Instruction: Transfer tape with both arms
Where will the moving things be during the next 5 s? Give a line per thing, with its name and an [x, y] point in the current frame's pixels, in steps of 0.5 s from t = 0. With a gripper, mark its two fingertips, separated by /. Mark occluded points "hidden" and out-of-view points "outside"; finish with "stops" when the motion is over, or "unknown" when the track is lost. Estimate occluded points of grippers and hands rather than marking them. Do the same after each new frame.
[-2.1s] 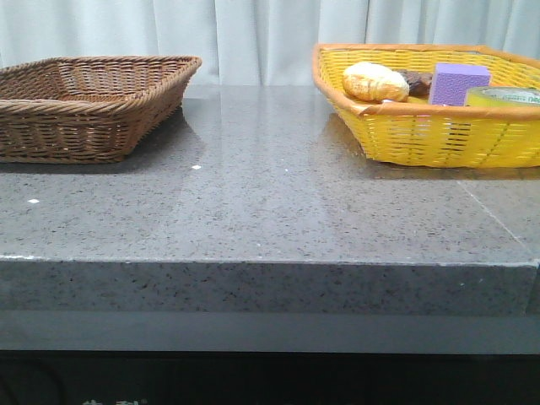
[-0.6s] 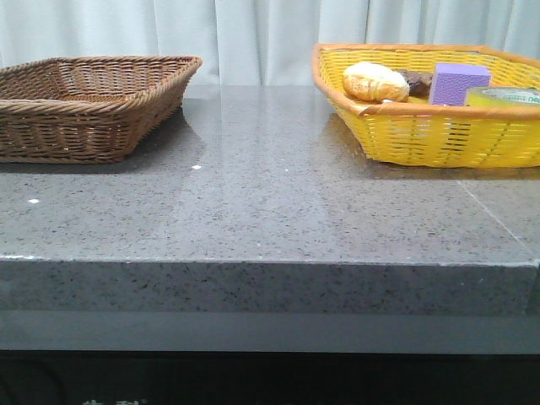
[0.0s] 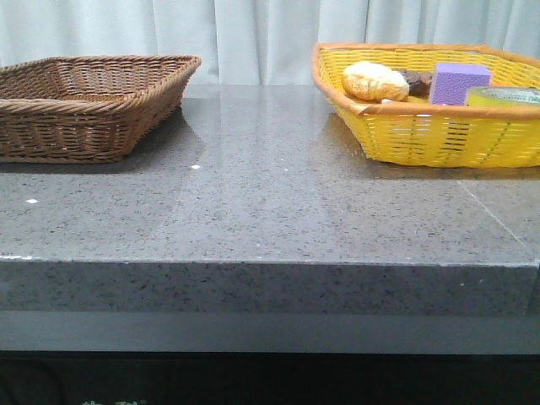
yellow tape roll: [516, 116] [516, 116] [516, 116] [516, 116] [516, 116] [516, 116] [517, 116] [515, 97] hidden hidden [251, 149]
robot's right gripper: outside outside outside outside [479, 0]/[534, 14] [453, 79]/[503, 92] [465, 97]/[489, 103] [472, 84]/[492, 89] outside outside [214, 97]/[238, 96]

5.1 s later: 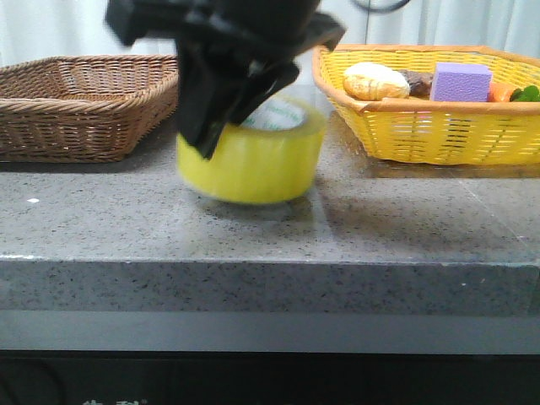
yellow tape roll: [251, 149] [237, 171] [235, 171] [235, 171] [235, 171] [235, 171] [235, 171] [237, 173] [238, 176] [223, 160] [145, 102]
robot's left gripper: outside outside outside outside outside outside outside [103, 101]/[165, 92] [160, 164]/[215, 155] [182, 148]/[201, 145] outside
robot's right gripper: [196, 127]/[220, 125] [173, 150]/[218, 143] outside outside outside stops

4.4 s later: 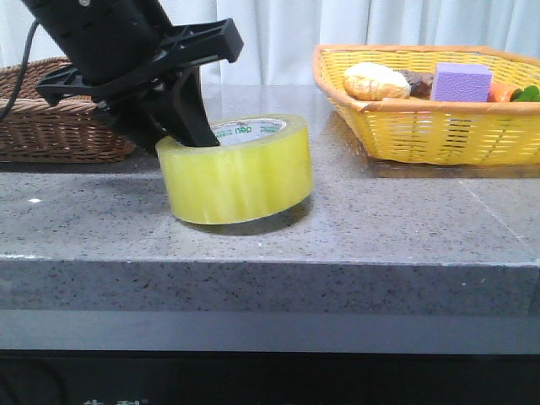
yellow tape roll: [235, 169] [157, 111] [78, 52] [65, 63] [70, 91] [72, 103] stops
robot's left gripper: [180, 154]/[199, 150] outside [18, 4]/[35, 2] [19, 66]/[48, 65] outside outside stops

